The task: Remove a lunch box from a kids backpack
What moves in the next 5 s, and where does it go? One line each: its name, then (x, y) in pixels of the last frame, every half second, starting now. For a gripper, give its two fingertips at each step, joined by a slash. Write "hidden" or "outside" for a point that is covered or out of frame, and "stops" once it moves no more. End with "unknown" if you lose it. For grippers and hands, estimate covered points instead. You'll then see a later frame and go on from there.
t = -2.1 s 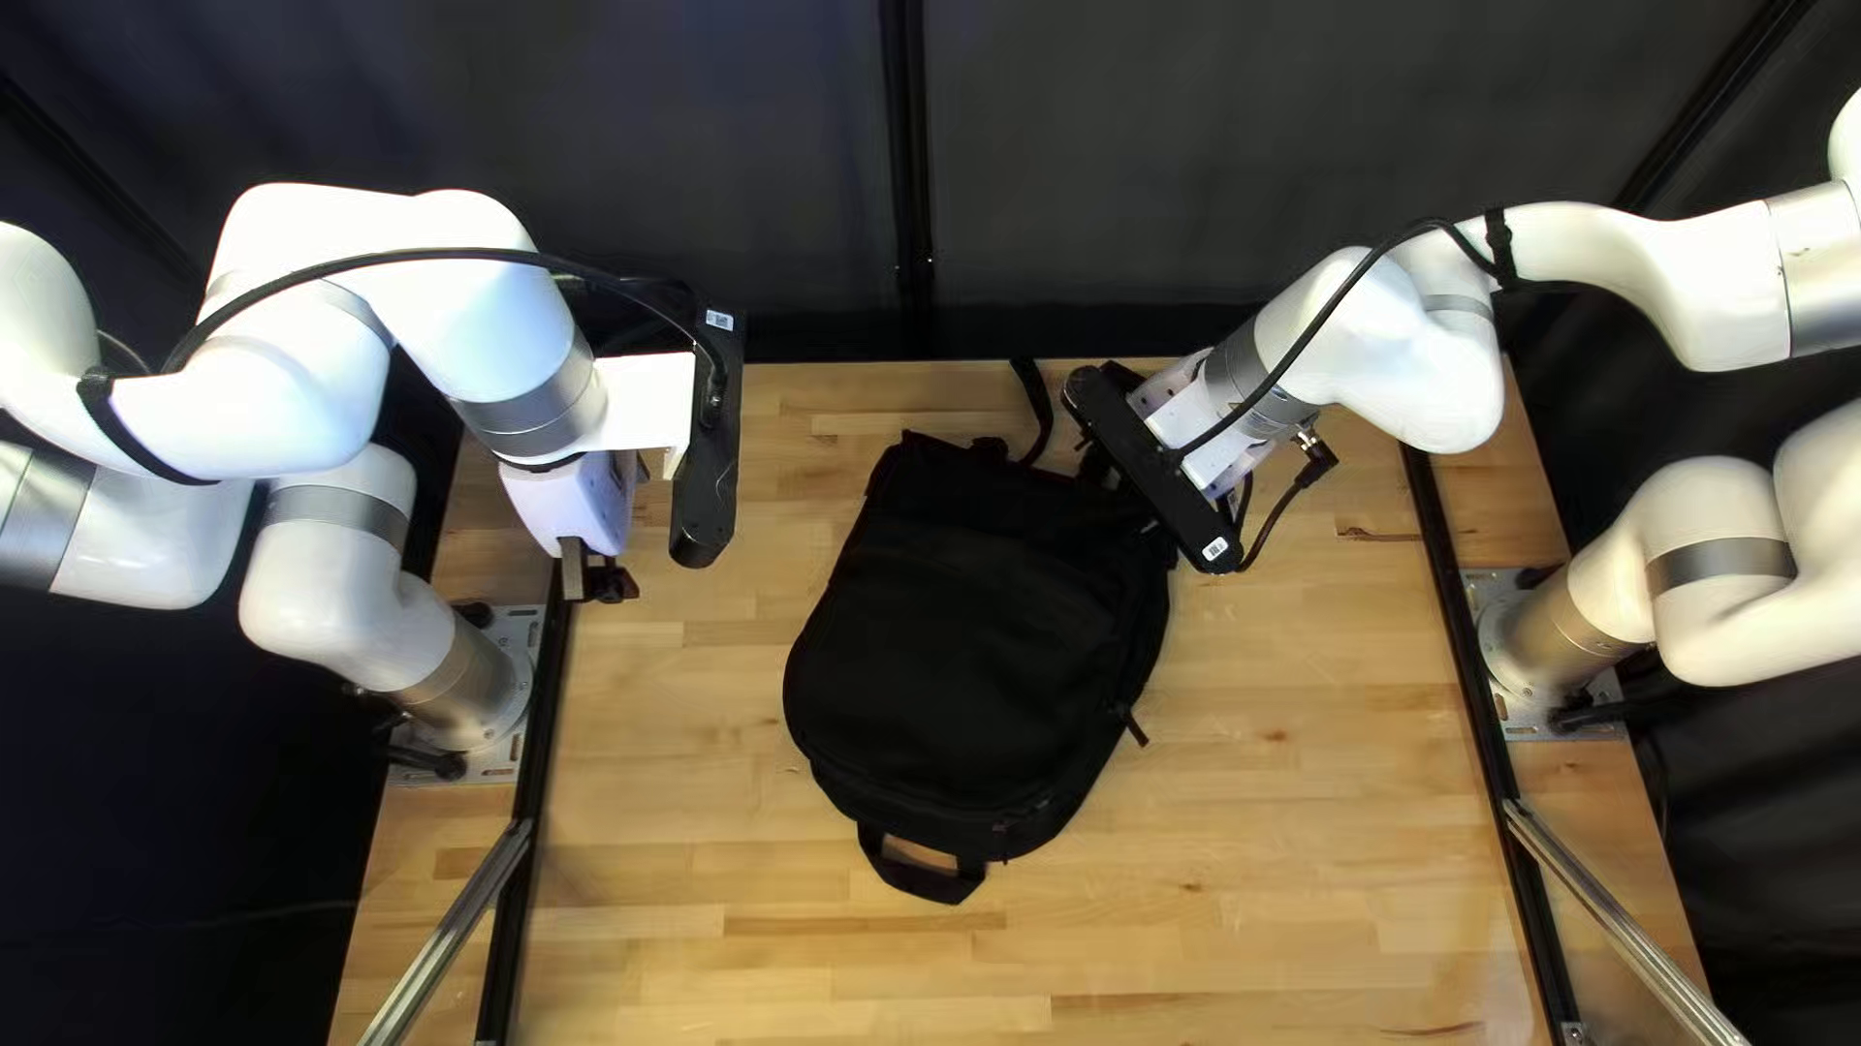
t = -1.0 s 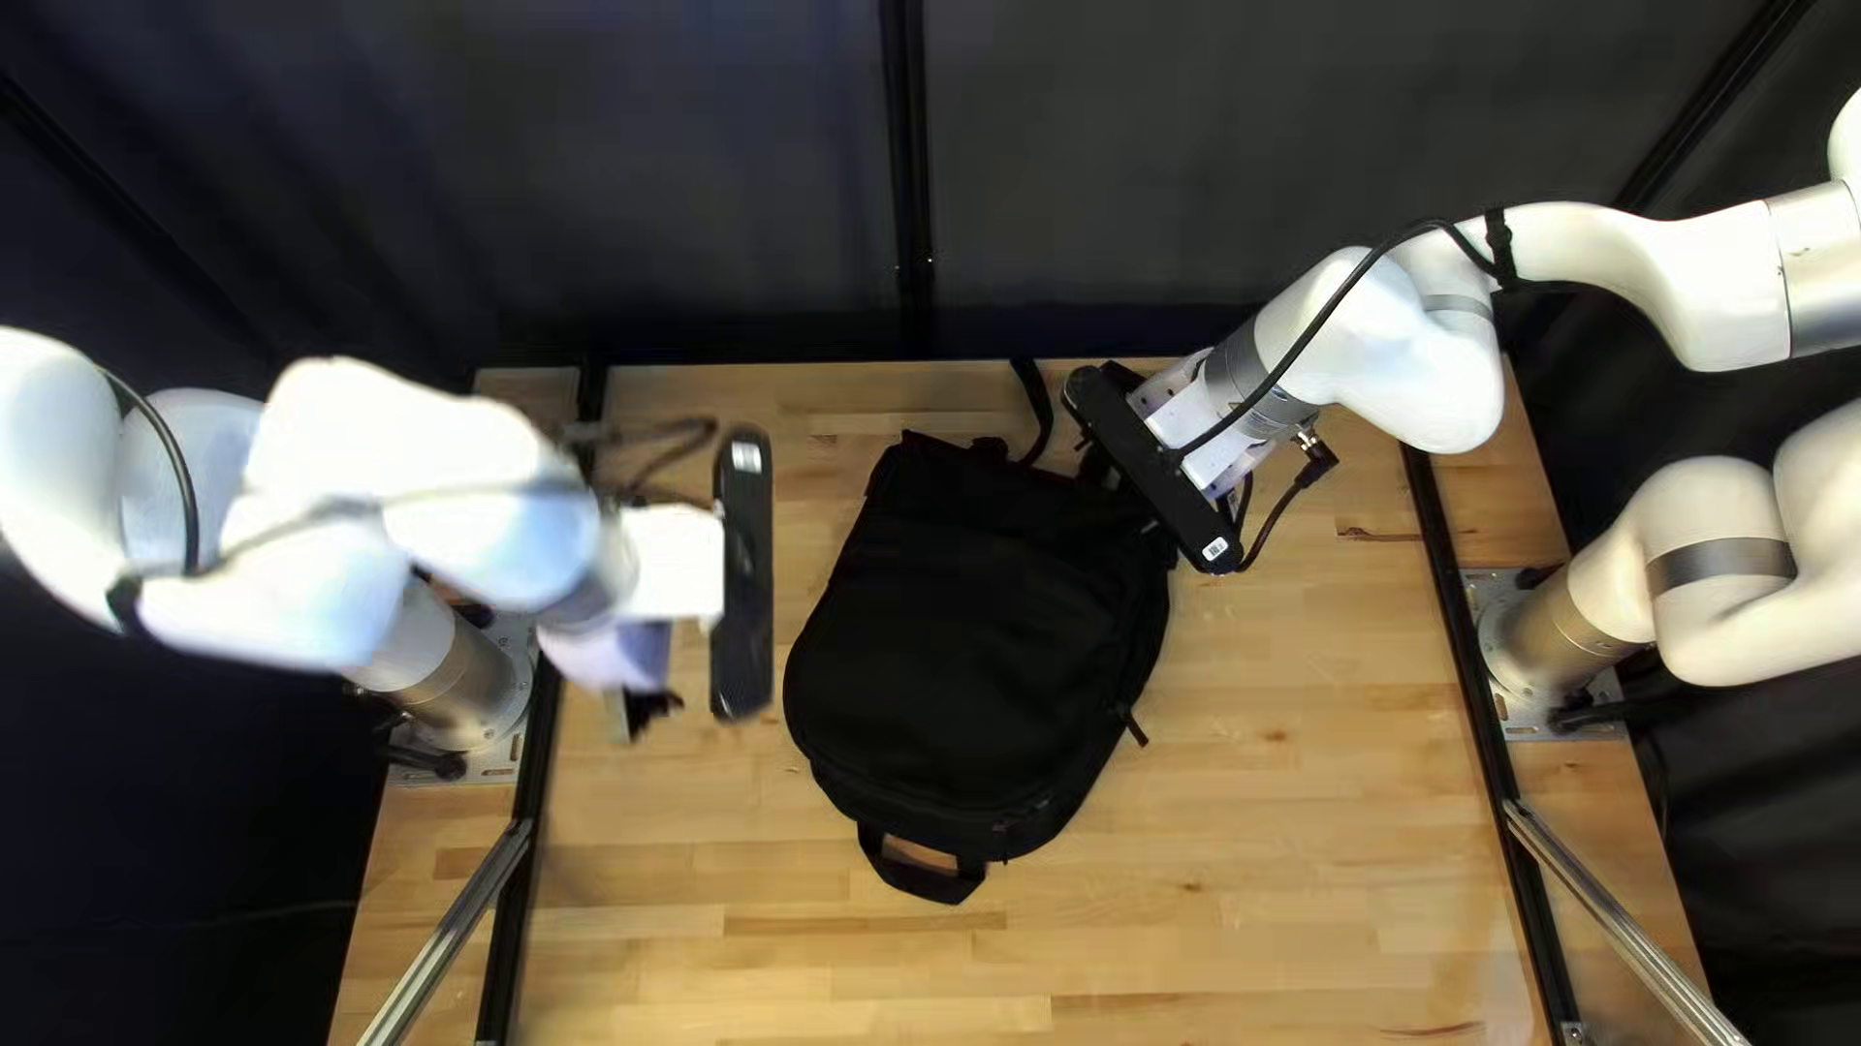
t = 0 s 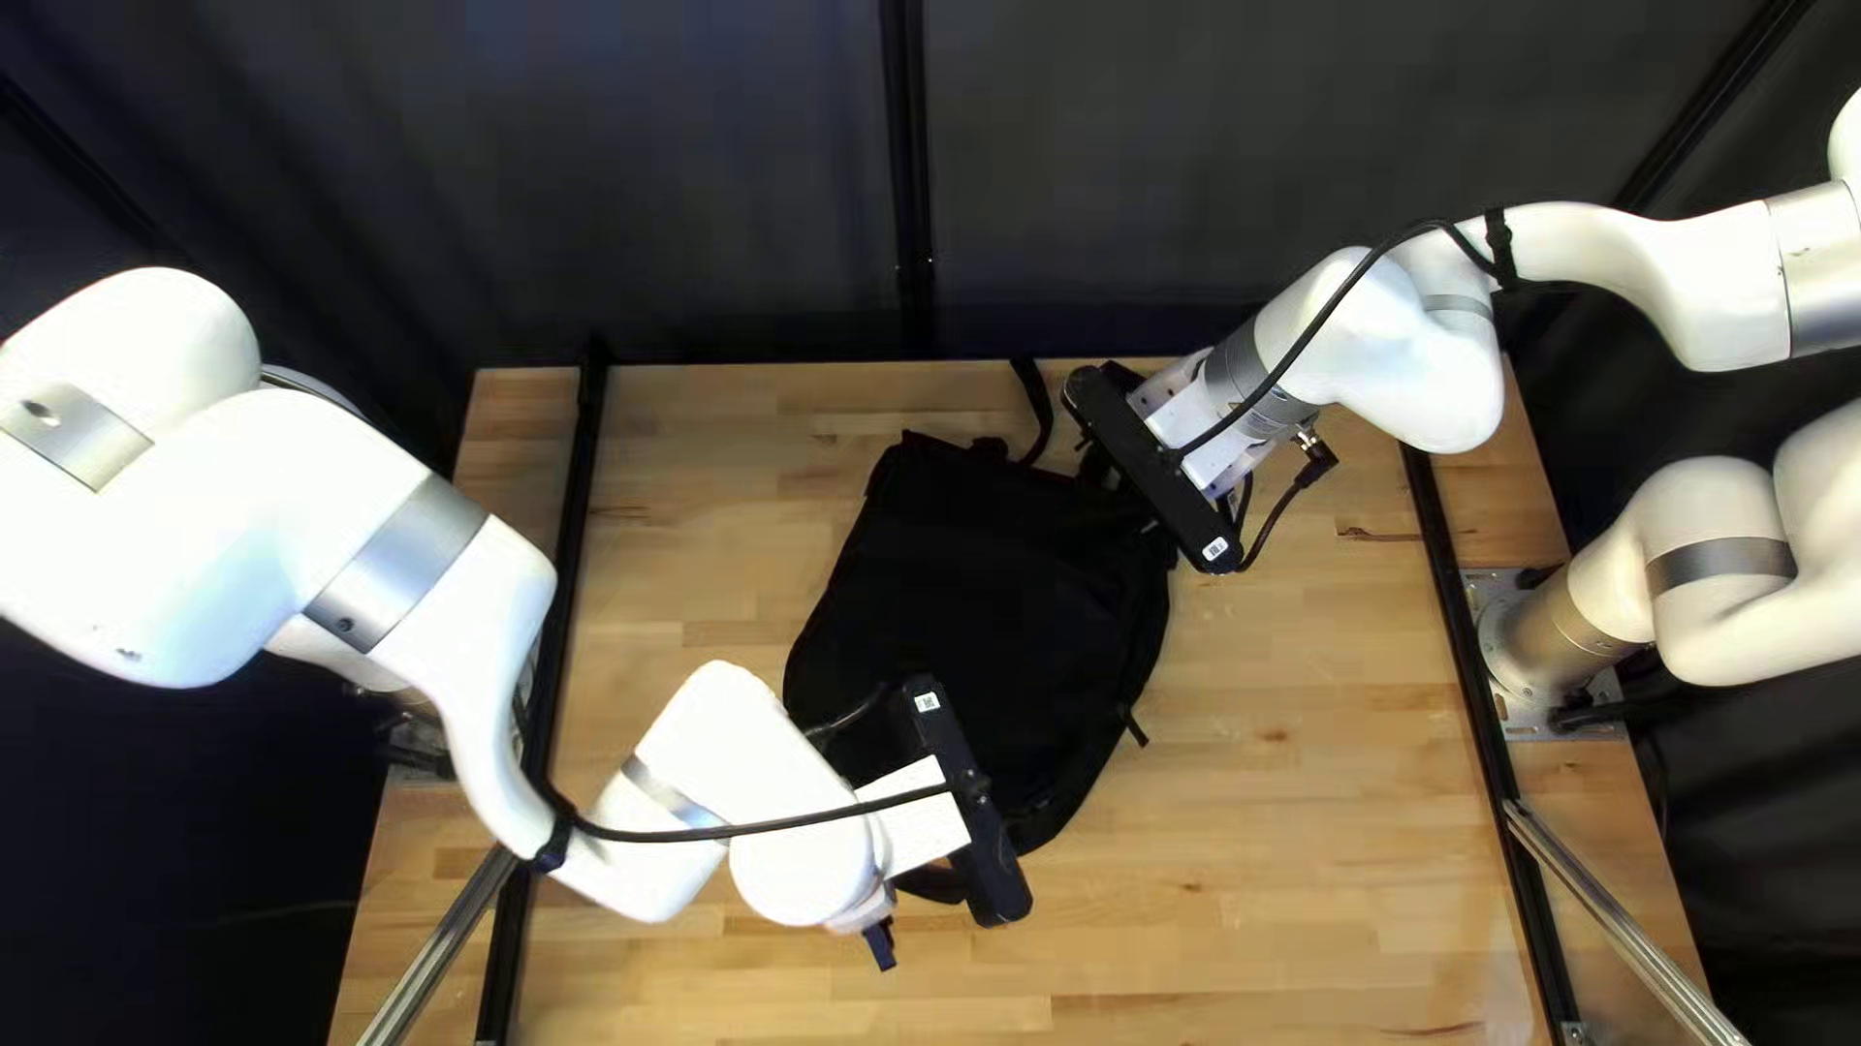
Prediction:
robot's left gripper: (832, 803)/(872, 908) (829, 823)/(877, 924) (879, 927)/(933, 1023) (895, 859)/(960, 936) (912, 820)/(998, 868) (944, 807)/(1035, 847) (948, 818)/(1040, 856) (1000, 839)/(1000, 839) stops
robot's right gripper: (1155, 519)/(1089, 442) (1155, 519)/(1089, 442) (1155, 519)/(1089, 442) (1155, 519)/(1089, 442) (1155, 519)/(1089, 442) (1155, 519)/(1089, 442) (1155, 519)/(1089, 442) (1155, 519)/(1089, 442) (1155, 519)/(1089, 442) (1155, 519)/(1089, 442) (1181, 656)/(1112, 577)

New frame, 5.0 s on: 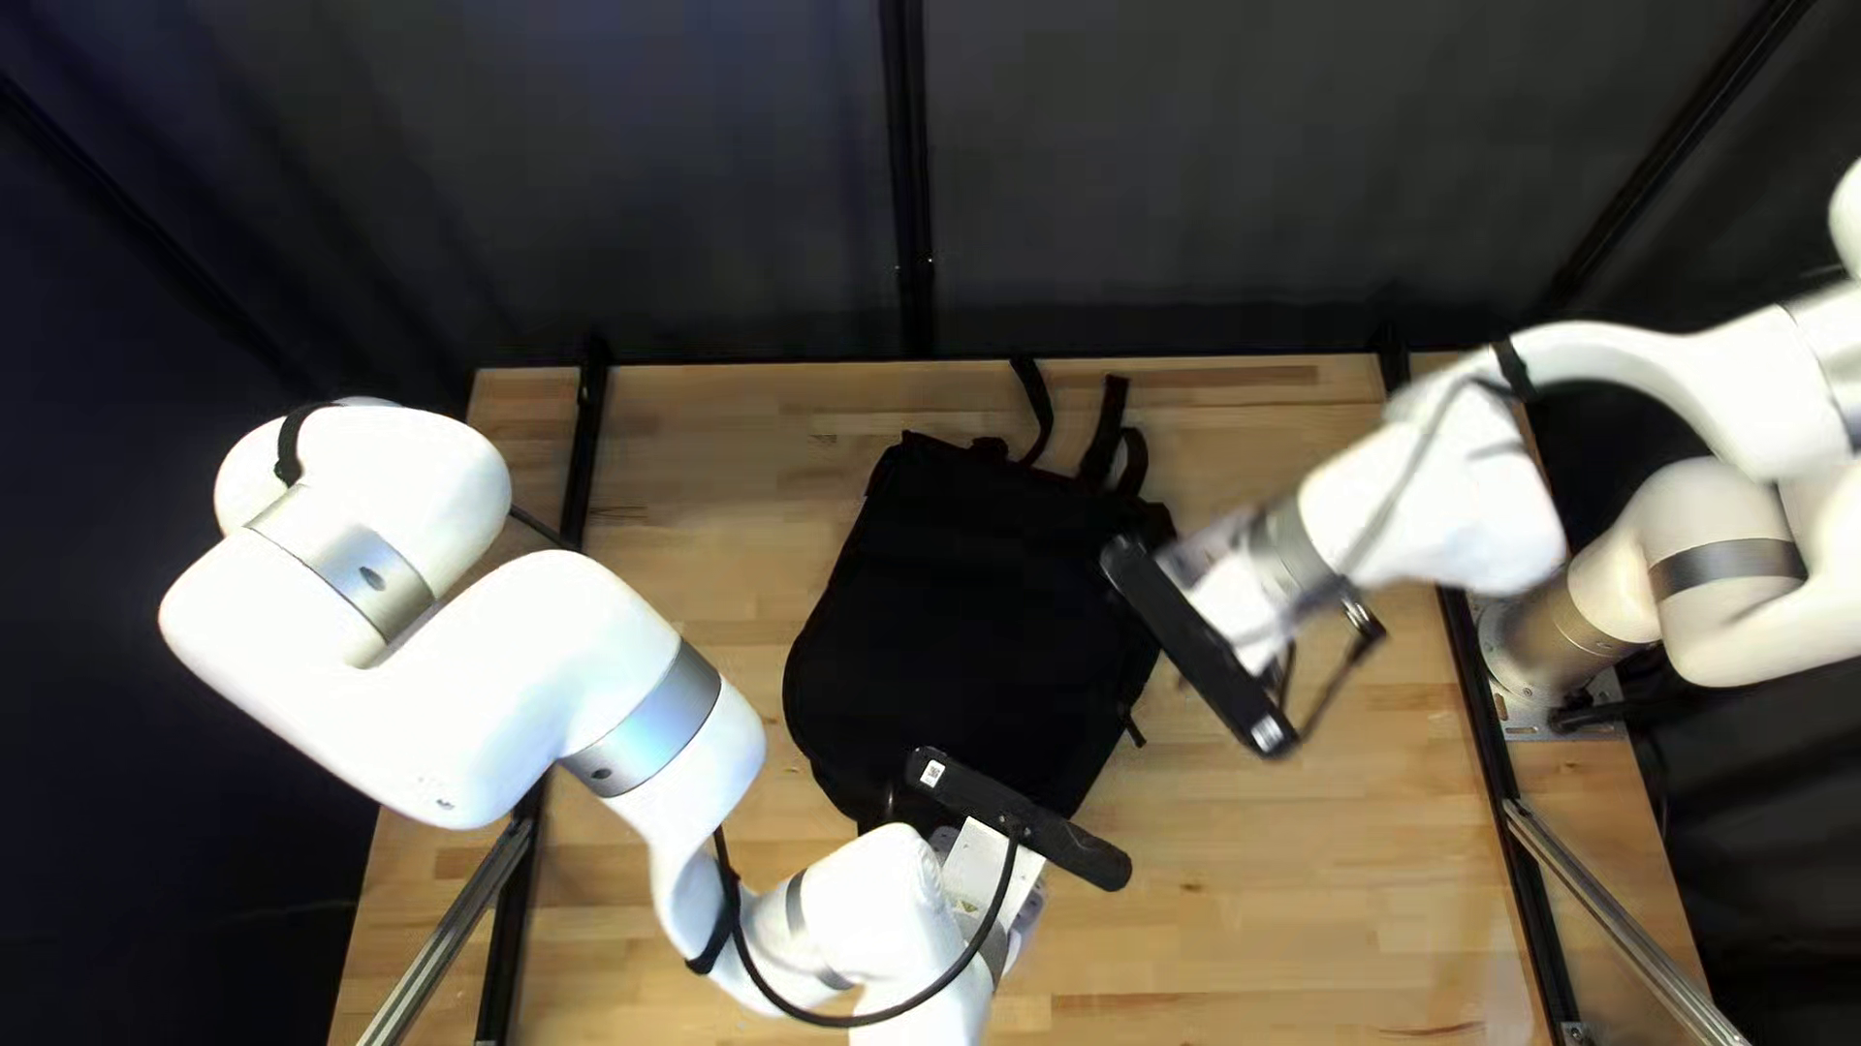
black backpack: (980, 648) (980, 648) (980, 648) (980, 648) (981, 648) (989, 648) (1007, 648) (1020, 646) (1028, 642) (1038, 634) (1047, 626)
robot's left gripper: (993, 832)/(993, 832) (988, 833)/(988, 833) (980, 834)/(980, 834) (979, 833)/(979, 833) (976, 832)/(976, 832) (950, 819)/(950, 819) (925, 801)/(925, 801) (894, 779)/(894, 779) (864, 757)/(864, 757) (849, 731)/(849, 731) (842, 695)/(842, 695)
robot's right gripper: (1181, 656)/(1112, 577) (1184, 754)/(1116, 680) (1167, 767)/(1103, 716) (1124, 756)/(1066, 711) (1073, 735)/(1073, 735) (1086, 736)/(1086, 736) (1100, 737)/(1100, 737) (1108, 739)/(1108, 739) (1118, 737)/(1118, 737) stops

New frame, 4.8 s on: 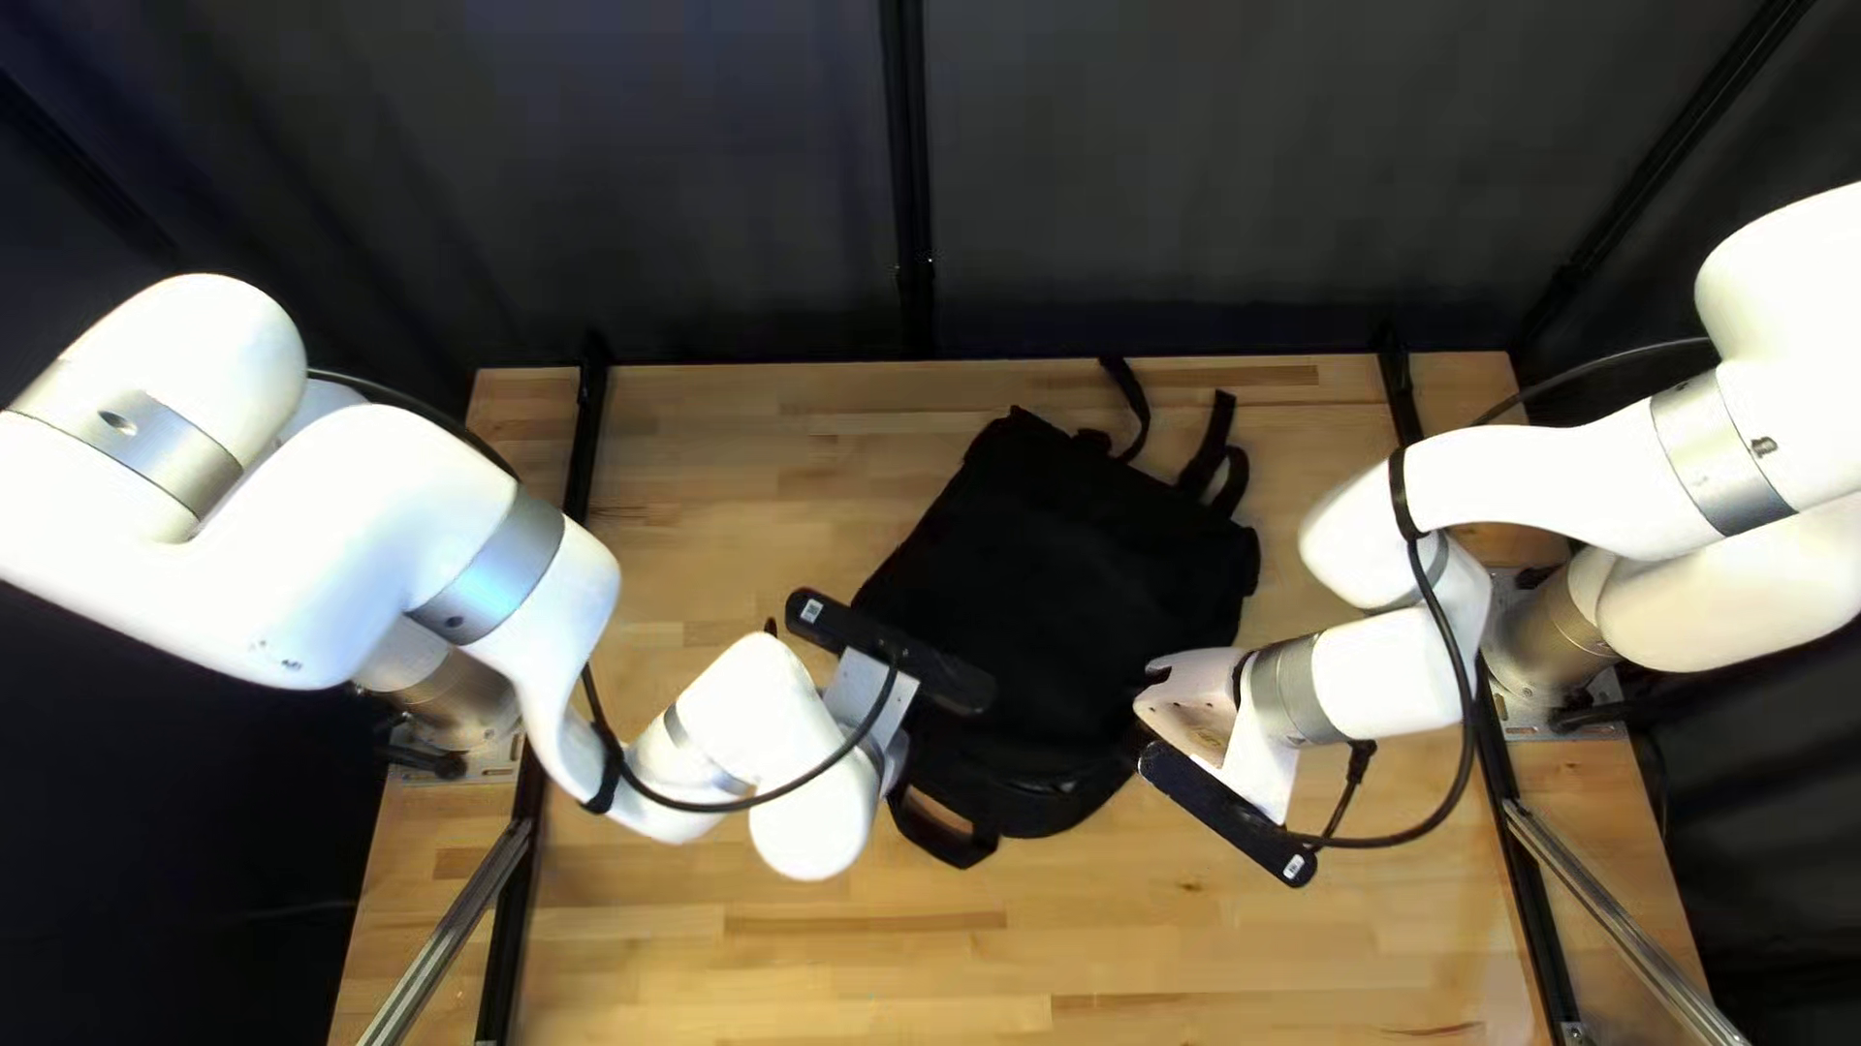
black backpack: (1044, 628) (1050, 625) (1054, 621) (1063, 597) (1053, 582) (1047, 576) stops
robot's left gripper: (850, 709)/(850, 709) (835, 683)/(835, 683) (826, 670)/(826, 670) (843, 695)/(843, 695) (846, 717)/(846, 717) (852, 719)/(852, 719) (854, 734)/(854, 734) stops
robot's right gripper: (1116, 725)/(1116, 725) (1115, 722)/(1115, 722) (1124, 714)/(1124, 714) (1150, 668)/(1150, 668) (1165, 625)/(1165, 625) (1220, 631)/(1132, 596) (1203, 738)/(1132, 664) (1202, 742)/(1131, 668) (1205, 711)/(1130, 639) (1188, 659)/(1104, 587) (1191, 725)/(1113, 649)

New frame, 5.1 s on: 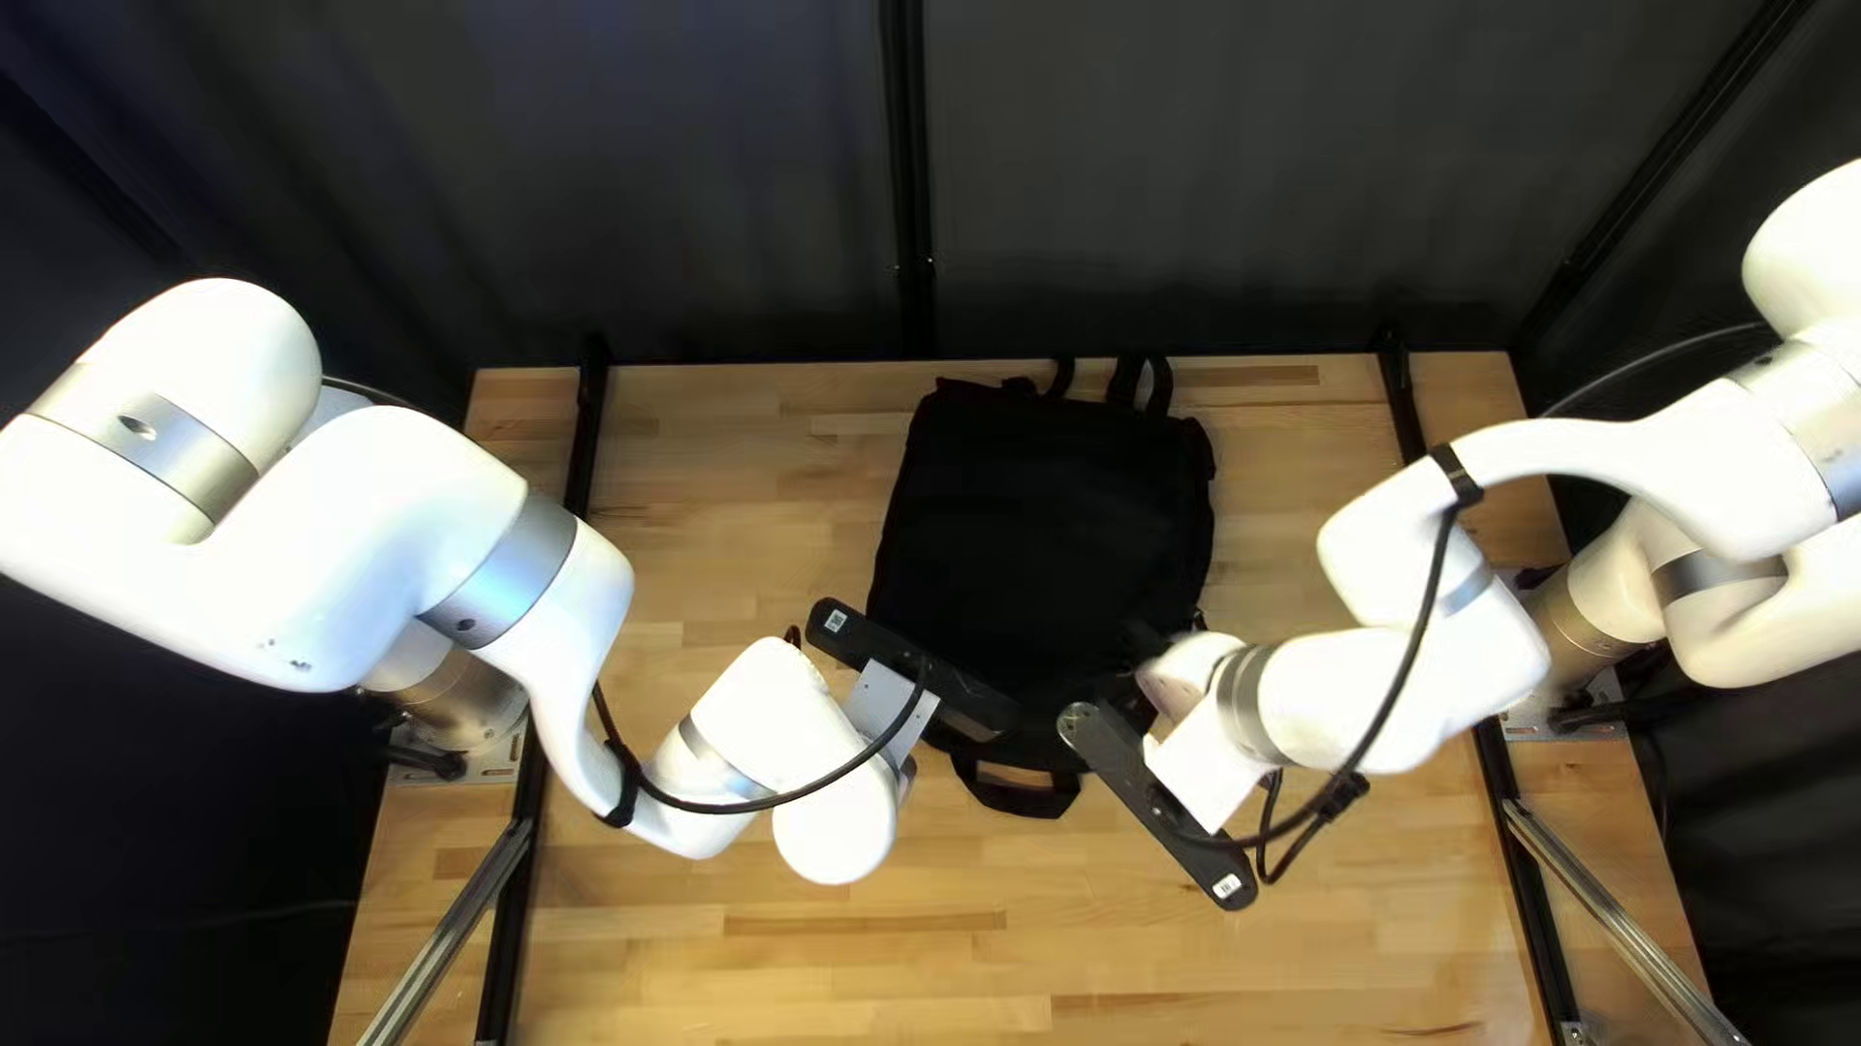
black backpack: (1038, 581) (1038, 581) (1038, 581) (1047, 598) (1055, 616) (1064, 633) (1068, 635) stops
robot's left gripper: (852, 735)/(852, 735) (850, 737)/(850, 737) (847, 737)/(847, 737) (843, 737)/(843, 737) (836, 720)/(836, 720) (847, 692)/(847, 692) (850, 666)/(850, 666) (842, 635)/(842, 635) (835, 609)/(835, 609) (790, 589)/(873, 627) (788, 698)/(867, 757)
robot's right gripper: (1193, 735)/(1119, 658) (1152, 772)/(1095, 689) (1086, 733)/(1086, 733) (1100, 733)/(1100, 733) (1135, 760)/(1135, 760) (1155, 790)/(1155, 790) (1156, 801)/(1156, 801) (1151, 817)/(1151, 817) (1151, 825)/(1151, 825) (1153, 815)/(1153, 815) (1136, 785)/(1136, 785)

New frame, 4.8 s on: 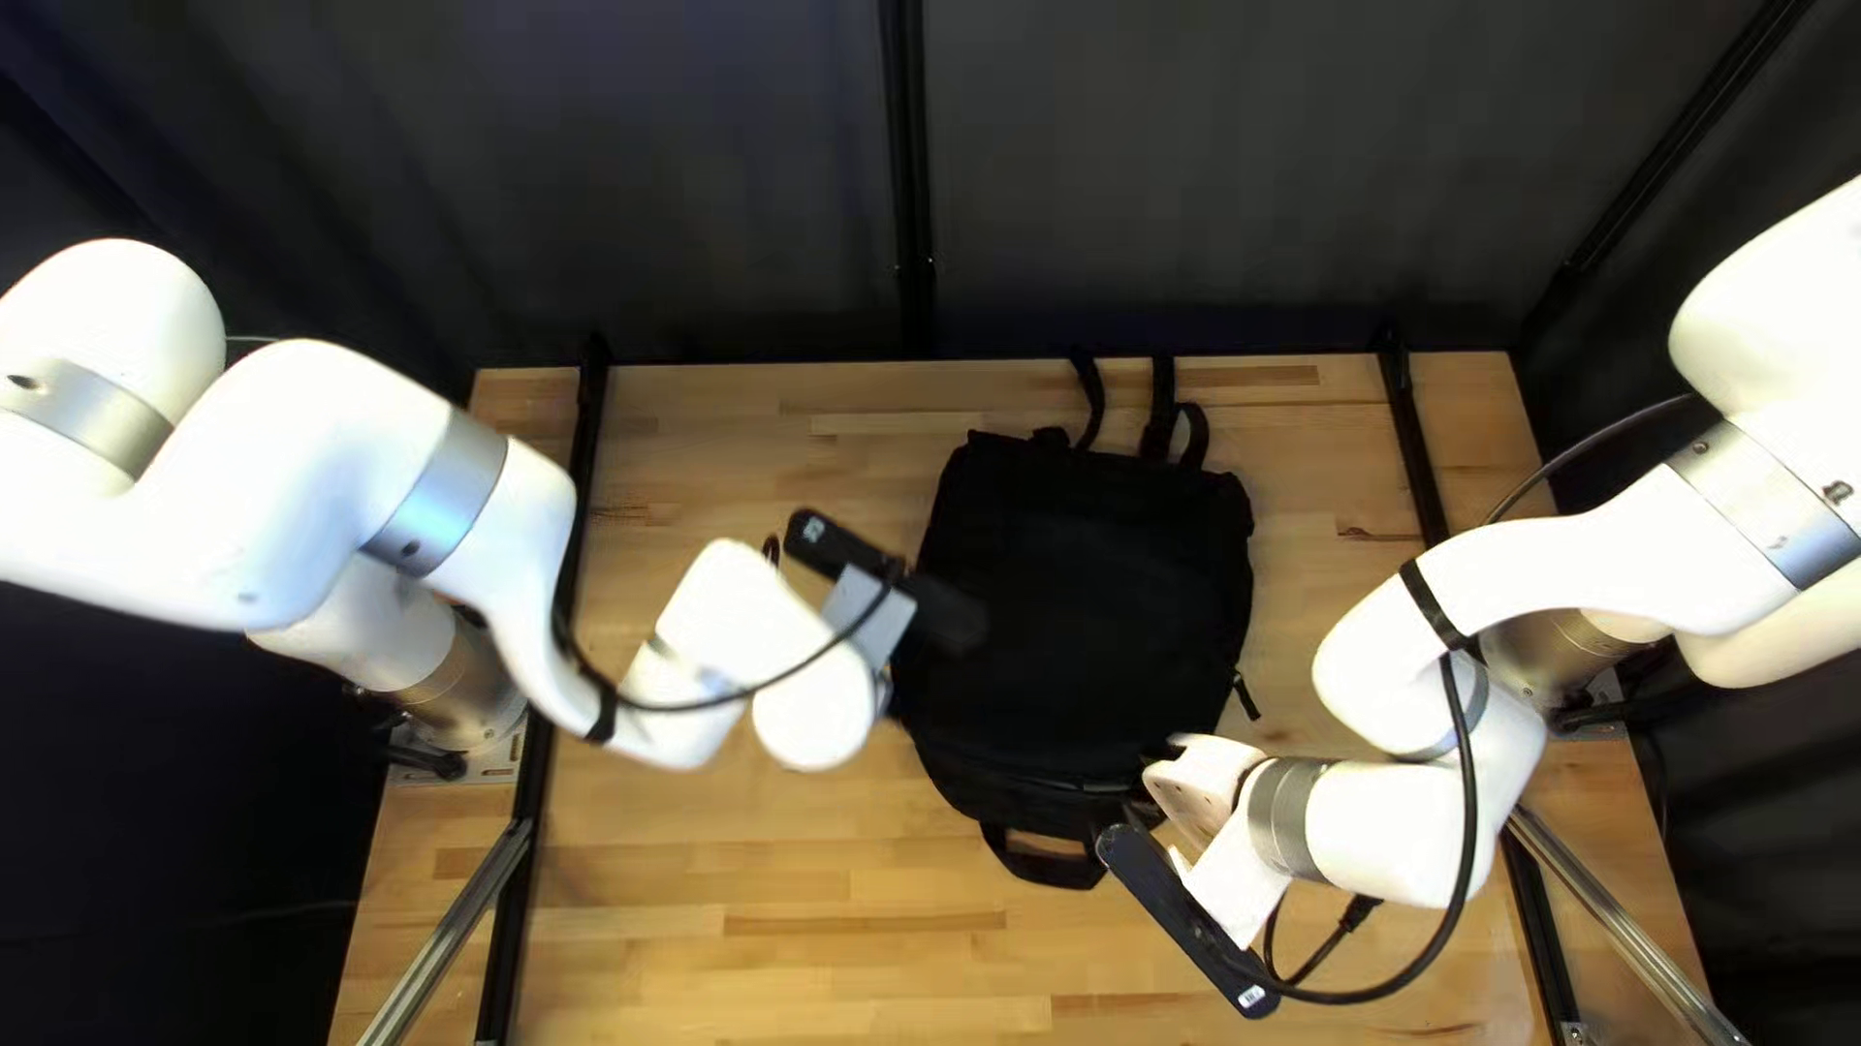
robot's left gripper: (786, 644)/(870, 691) (804, 733)/(865, 813) (861, 737)/(880, 846) (877, 717)/(879, 826) (940, 703)/(931, 808) (937, 696)/(934, 802) (937, 696)/(934, 802) (937, 696)/(934, 802) (997, 677)/(988, 782) (1029, 702)/(1020, 807) (1039, 697)/(1026, 800)
robot's right gripper: (1138, 788)/(1138, 788) (1155, 788)/(1155, 788) (1159, 791)/(1159, 791) (1156, 786)/(1156, 786) (1157, 788)/(1157, 788) (1160, 790)/(1160, 790) (1206, 830)/(1142, 757) (1250, 770)/(1178, 694) (1291, 741)/(1219, 664) (1308, 743)/(1238, 666) (1302, 747)/(1234, 671)

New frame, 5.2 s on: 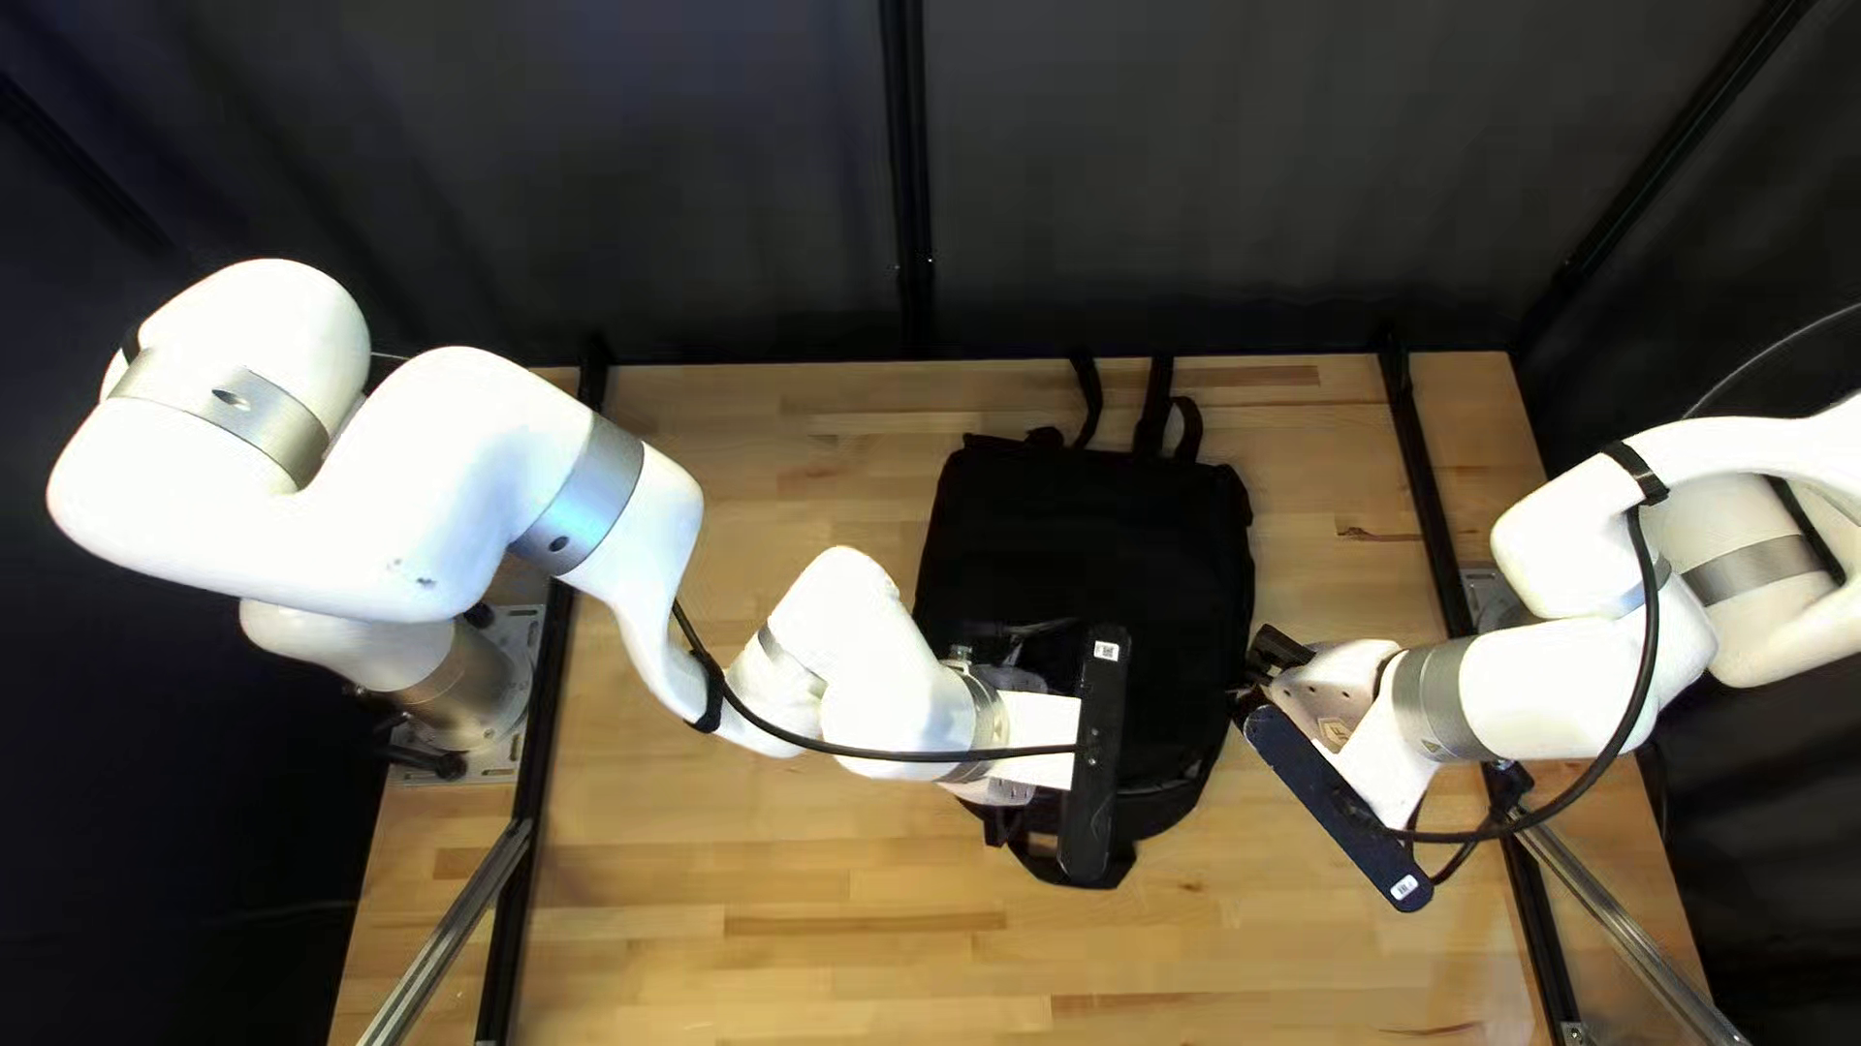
teal lunch box: hidden hidden hidden hidden (1082, 677) (1083, 677) (1092, 682) (1107, 690) (1119, 693) stops
robot's left gripper: (1039, 692)/(1027, 791) (1036, 716)/(1034, 729) (1041, 729)/(1041, 729) (1054, 664)/(1054, 664) (1063, 582)/(1063, 582) (1066, 562)/(1066, 562) (1071, 534)/(1071, 534) (1069, 494)/(1069, 494) (1086, 509)/(1086, 509) stops
robot's right gripper: (1298, 749)/(1229, 672) (1293, 751)/(1224, 676) (1292, 752)/(1222, 677) (1306, 765)/(1235, 690) (1263, 823)/(1187, 755) (1148, 797)/(1142, 791) (1168, 816)/(1168, 816) (1217, 837)/(1217, 837) (1267, 853)/(1191, 791) (1212, 819)/(1142, 756) (1157, 797)/(1100, 729)

